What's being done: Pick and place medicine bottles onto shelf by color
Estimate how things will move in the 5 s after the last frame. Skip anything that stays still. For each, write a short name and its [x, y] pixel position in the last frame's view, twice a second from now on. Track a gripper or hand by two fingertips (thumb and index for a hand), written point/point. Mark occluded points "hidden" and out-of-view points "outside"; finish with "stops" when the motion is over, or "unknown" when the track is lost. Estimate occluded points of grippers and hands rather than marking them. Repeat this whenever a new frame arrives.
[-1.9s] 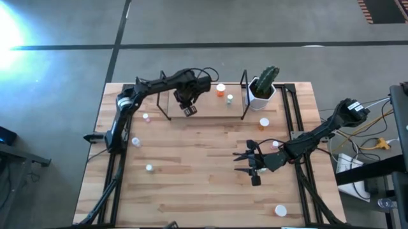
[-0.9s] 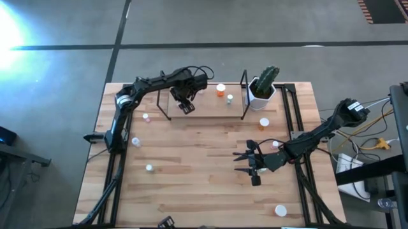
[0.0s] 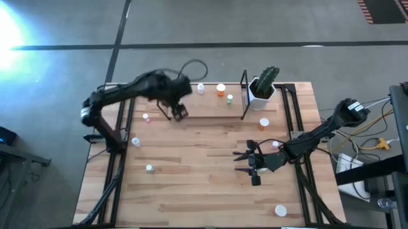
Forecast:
small green bottle with white cap: [150, 169] hidden hidden hidden hidden hidden hidden hidden hidden [199, 103] [199, 103]
robot's left gripper: [175, 99]/[180, 108] [164, 152]/[168, 162] [143, 163]/[150, 170] [145, 164]/[150, 170] [150, 166]/[153, 169] [189, 153]/[190, 157] [201, 110]/[202, 113] [195, 101]/[197, 104] [196, 99]/[199, 104] [186, 98]/[191, 106] [182, 117]/[186, 127]

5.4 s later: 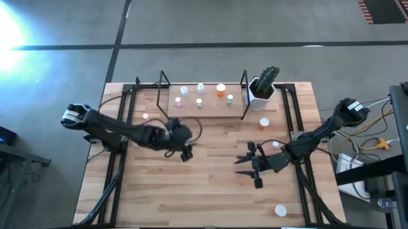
small green bottle with white cap: [262, 169] [262, 169] [262, 169] [262, 169] [260, 170] [246, 168] [216, 137] [208, 106] [210, 101] stops
robot's left gripper: [192, 132]/[196, 142] [210, 151]/[212, 162] [225, 160]/[226, 172] [227, 160]/[228, 171] [227, 160]/[228, 171] [214, 154]/[216, 165] [197, 149]/[202, 158] stops
robot's right gripper: [235, 172]/[234, 164] [243, 180]/[242, 173] [266, 170]/[266, 166] [268, 174]/[269, 169] [260, 174]/[261, 168] [243, 175]/[244, 172] [212, 137]/[213, 134] [206, 106]/[207, 103] [211, 100]/[213, 97] [211, 100]/[213, 96] [214, 100]/[218, 94]

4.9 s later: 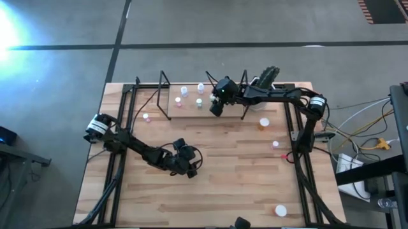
orange pill bottle with white cap: [263, 124] [263, 124] [263, 124] [263, 124] hidden hidden hidden [247, 145] [224, 142] [222, 109] hidden
robot's right gripper: [212, 100]/[216, 94] [229, 116]/[232, 108] [245, 157]/[247, 148] [261, 139]/[267, 133] [260, 128]/[270, 121] [256, 124]/[265, 119] [254, 132]/[259, 128] [243, 148]/[246, 143] [221, 145]/[224, 138] [221, 113]/[224, 107] [226, 109]/[230, 103]

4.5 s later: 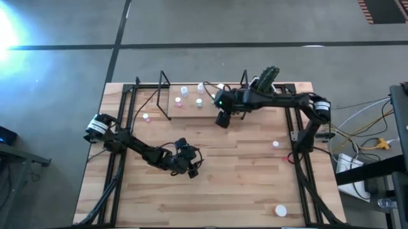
orange pill bottle with white cap: [222, 109] hidden hidden hidden [231, 106] stops
robot's right gripper: [221, 113]/[224, 107] [226, 109]/[230, 103] [226, 109]/[230, 103] [226, 112]/[228, 105] [228, 110]/[230, 103] [229, 108]/[231, 100] [224, 105]/[227, 96] [224, 139]/[223, 129] [252, 178]/[250, 167] [275, 165]/[277, 158] [275, 145]/[279, 141]

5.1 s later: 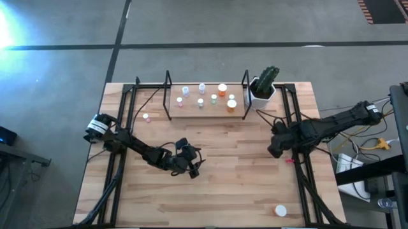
robot's right gripper: [274, 144]/[278, 140] [273, 147]/[278, 142] [273, 148]/[276, 144] [270, 148]/[272, 144] [250, 150]/[252, 146] [219, 121]/[220, 117] [230, 78]/[232, 75] [234, 80]/[235, 77] [237, 87]/[238, 84] stops

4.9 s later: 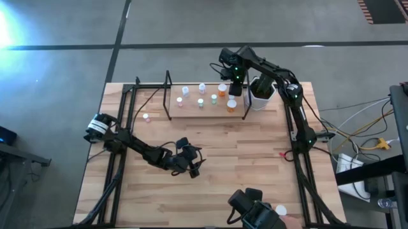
human hand: [271, 224]/[270, 211] [264, 225]/[265, 215] [256, 226]/[259, 218] [249, 226]/[254, 221] outside outside outside outside outside outside outside
robot's right gripper: [235, 89]/[236, 85] [235, 89]/[236, 84] [232, 81]/[233, 75] [218, 77]/[220, 73] [206, 104]/[206, 102] [215, 145]/[215, 145] [243, 171]/[243, 171] [258, 195]/[258, 195] [267, 197]/[266, 193] [287, 211]/[285, 199] [292, 220]/[290, 208]

